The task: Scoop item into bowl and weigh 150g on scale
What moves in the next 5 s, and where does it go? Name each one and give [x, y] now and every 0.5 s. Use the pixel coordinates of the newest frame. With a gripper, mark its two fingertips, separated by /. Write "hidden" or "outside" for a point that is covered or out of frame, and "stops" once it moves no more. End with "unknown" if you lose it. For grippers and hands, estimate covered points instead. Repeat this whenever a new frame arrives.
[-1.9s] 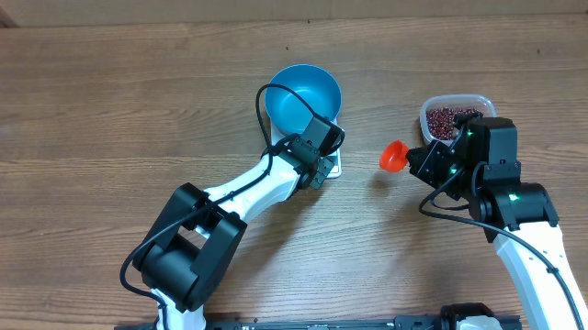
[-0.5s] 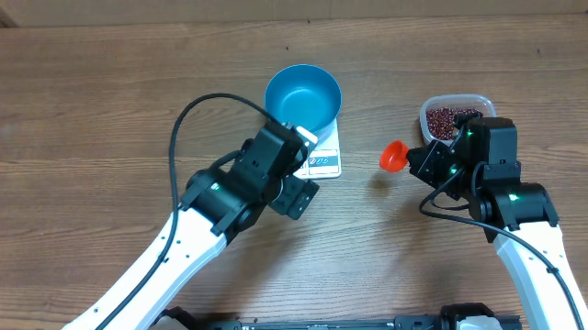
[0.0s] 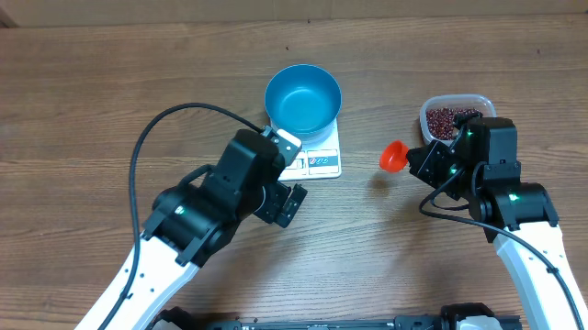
robot's left gripper: [253, 162]/[297, 190] [256, 166]/[299, 195] [232, 164]/[276, 184] [241, 162]/[283, 187] [244, 161]/[285, 186] [244, 151]/[285, 179] [242, 151]/[284, 179] [242, 153]/[285, 177] stops

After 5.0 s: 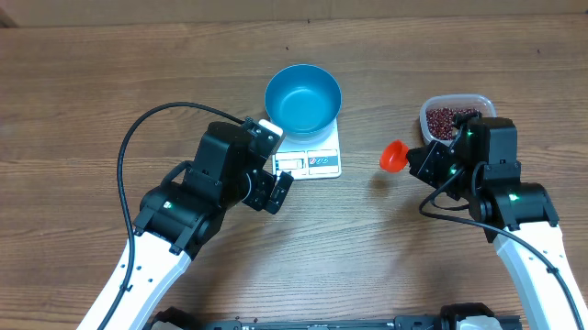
red measuring scoop: [397, 157] [397, 157] [397, 156] [403, 152] [414, 145] [438, 136] [461, 127] [473, 124] [472, 123] [476, 126] [478, 129]
robot's right gripper: [409, 156]/[409, 156] [409, 156]/[409, 156] [409, 155]/[409, 155] [411, 151]/[411, 151] [425, 144]/[425, 144] [430, 136]/[431, 136] [457, 123]/[457, 123] [486, 112]/[486, 112] [475, 110]/[475, 110] [479, 111]/[479, 111] [474, 118]/[474, 118]

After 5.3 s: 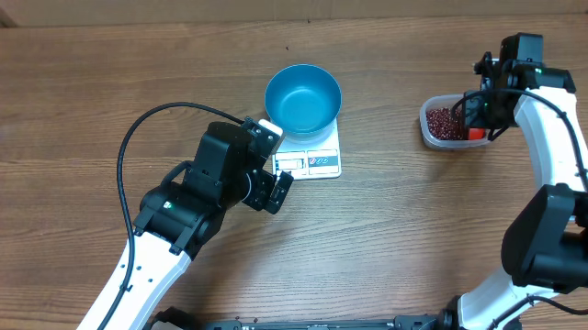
red measuring scoop: [475, 129] [466, 130] [464, 128] [462, 126] [459, 126] [459, 126] [460, 126] [458, 126] [459, 125] [461, 125] [464, 124]
robot's right gripper: [468, 120]/[468, 120] [456, 121]/[456, 121] [464, 121]/[464, 121] [462, 121]/[462, 121] [458, 120]/[458, 120] [460, 119]/[460, 119] [467, 122]/[467, 122] [464, 123]/[464, 123] [462, 123]/[462, 123] [469, 128]/[469, 128] [478, 126]/[478, 126]

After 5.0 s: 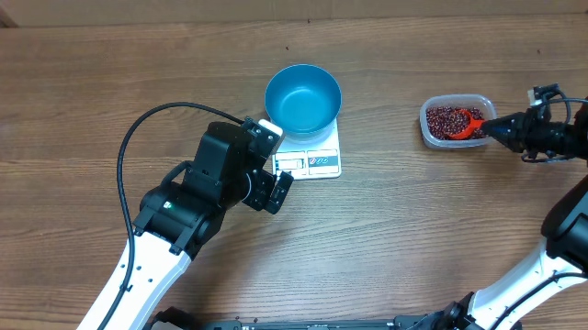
red measuring scoop: [464, 124] [461, 121] [459, 119] [456, 115] [457, 111] [457, 105] [424, 100] [385, 98] [361, 105] [352, 104] [352, 100]
robot's right gripper: [478, 126]/[478, 126] [478, 125]/[478, 125] [477, 121]/[477, 121] [476, 120]/[476, 120] [480, 118]/[480, 118] [481, 113]/[481, 113] [446, 104]/[446, 104] [413, 102]/[413, 102] [386, 106]/[386, 106] [380, 106]/[380, 106] [380, 101]/[380, 101]

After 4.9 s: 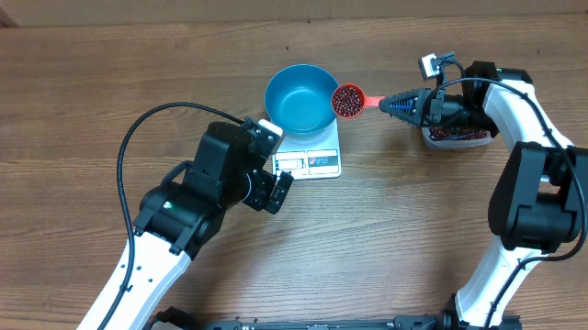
red measuring scoop: [352, 101] [350, 96] [334, 97] [321, 97] [315, 92] [311, 85] [311, 86] [313, 89] [317, 88] [310, 87] [310, 93]
robot's right gripper: [380, 102]/[380, 102] [377, 97]/[377, 97] [361, 96]/[361, 96] [347, 93]/[347, 93] [338, 91]/[338, 91] [331, 81]/[331, 81] [331, 82]/[331, 82] [334, 87]/[334, 87] [337, 86]/[337, 86] [330, 88]/[330, 88] [326, 93]/[326, 93]

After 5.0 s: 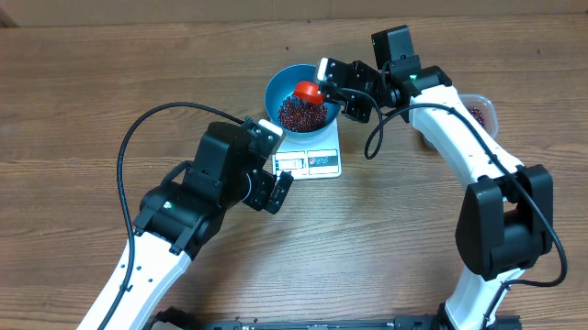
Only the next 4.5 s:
red measuring scoop: [310, 93] [315, 67] [401, 42] [480, 57] hidden hidden [463, 127] [460, 129] [458, 131] [457, 132]
robot's right gripper: [326, 93]/[326, 93] [329, 77]/[329, 76] [411, 49]/[411, 49] [472, 78]/[472, 78] [465, 102]/[465, 102] [457, 110]/[457, 110] [465, 117]/[465, 117] [462, 125]/[462, 125] [455, 119]/[455, 119] [448, 125]/[448, 125]

